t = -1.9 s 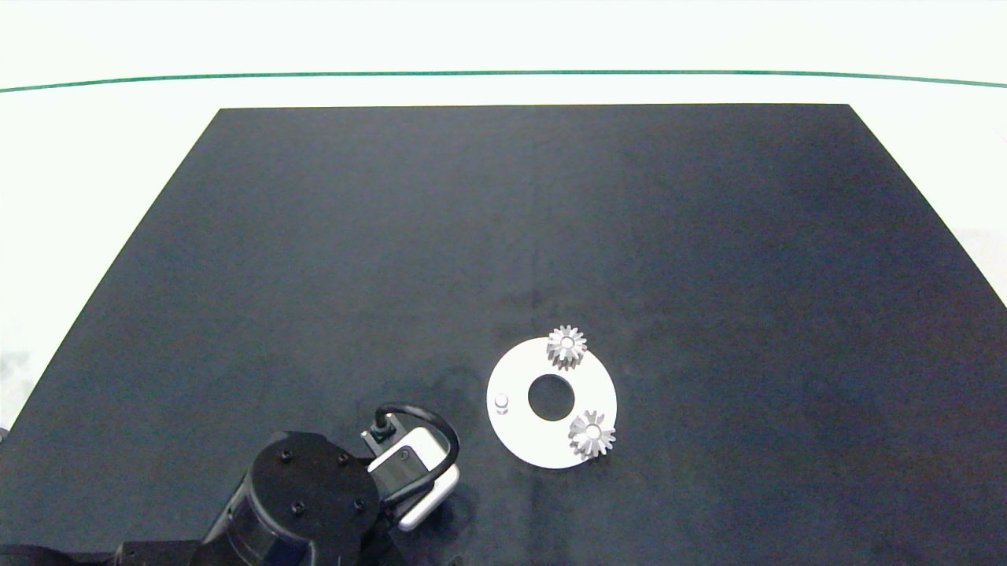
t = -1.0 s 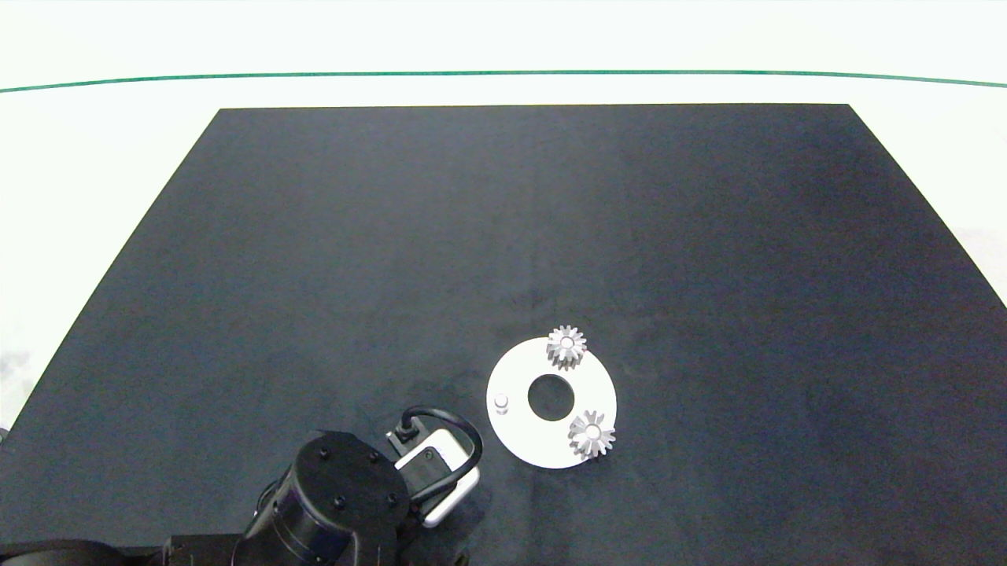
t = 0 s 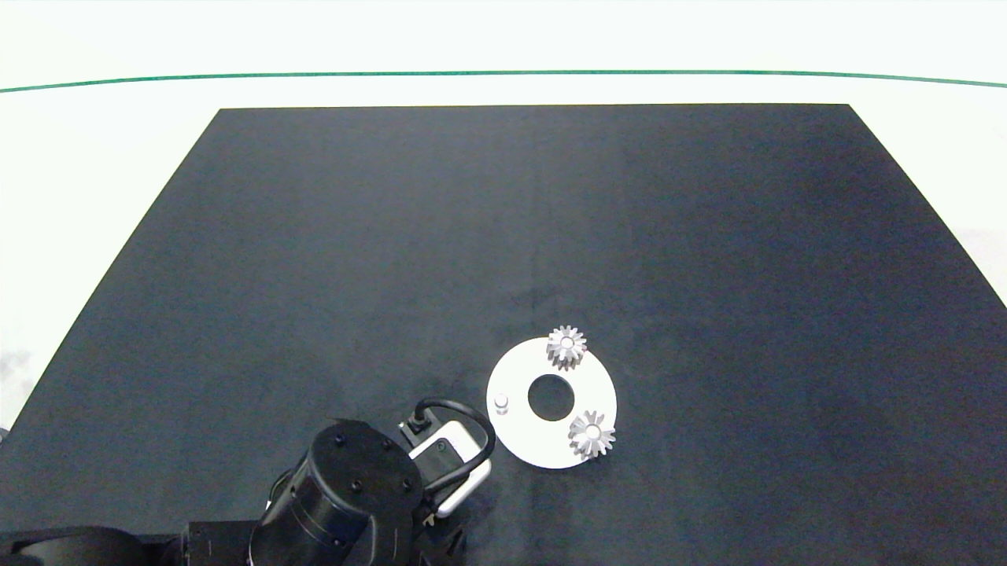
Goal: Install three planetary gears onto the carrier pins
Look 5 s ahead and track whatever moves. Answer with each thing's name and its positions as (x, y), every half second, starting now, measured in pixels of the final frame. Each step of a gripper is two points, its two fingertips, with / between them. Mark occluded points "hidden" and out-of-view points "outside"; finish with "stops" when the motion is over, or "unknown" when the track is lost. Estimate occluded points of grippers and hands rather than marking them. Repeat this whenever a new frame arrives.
robot's left gripper: (425, 482)/(457, 531) (420, 499)/(445, 543) (419, 501)/(442, 540) (421, 514)/(434, 538) (425, 524)/(431, 534) (432, 532)/(432, 532) (448, 513)/(448, 513) (472, 474)/(472, 474) (479, 447)/(479, 447) (494, 431)/(494, 431) (503, 426)/(503, 426)

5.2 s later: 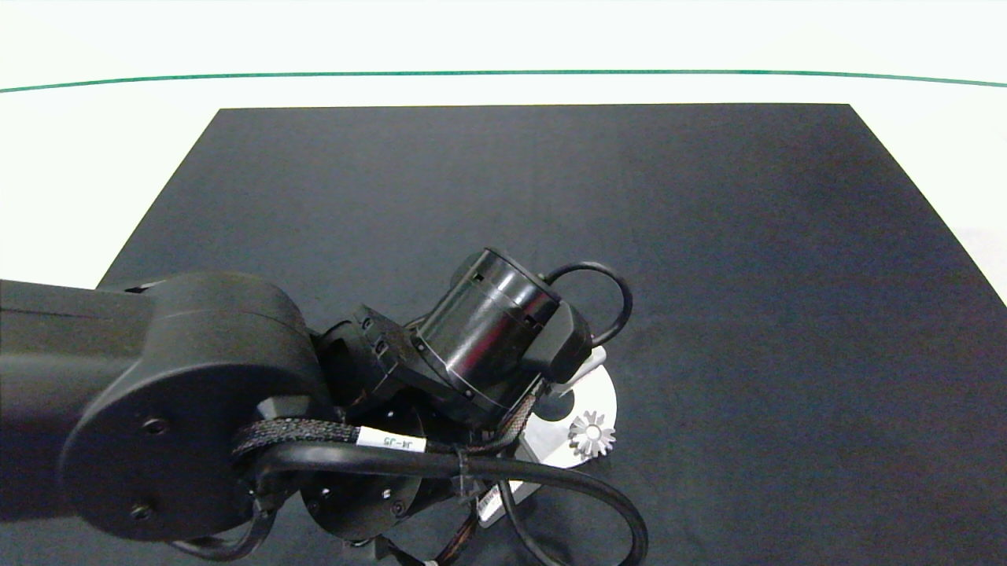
robot's left gripper: (506, 426)/(506, 426) (511, 415)/(511, 415) (512, 407)/(512, 407) (514, 402)/(514, 402) (506, 401)/(506, 401) (503, 401)/(503, 401) (494, 393)/(494, 393) (509, 401)/(509, 401) stops

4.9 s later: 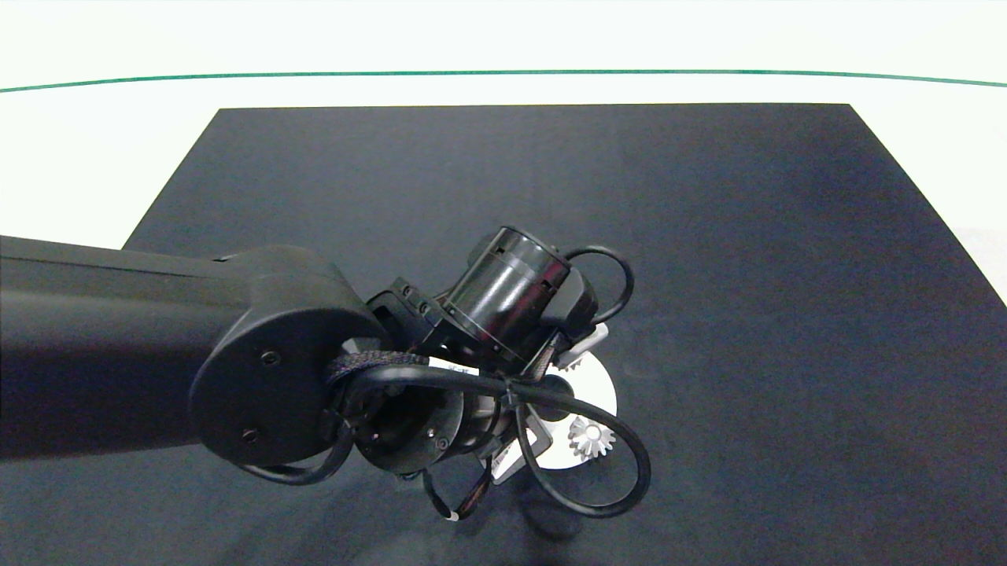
robot's left gripper: (511, 401)/(511, 401) (508, 403)/(508, 403) (509, 402)/(509, 402) (512, 398)/(512, 398) (509, 400)/(509, 400) (506, 397)/(506, 397) (498, 393)/(498, 393) (500, 396)/(500, 396) (503, 393)/(503, 393) (476, 356)/(530, 440) (476, 358)/(530, 443)

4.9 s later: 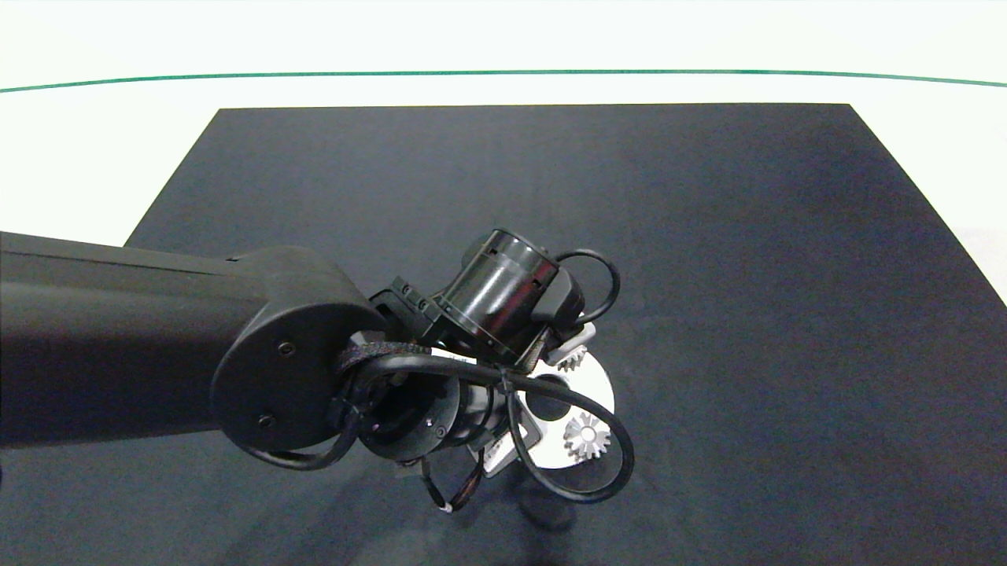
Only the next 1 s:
robot's left gripper: (476, 358)/(530, 443) (464, 347)/(524, 431) (302, 319)/(387, 395)

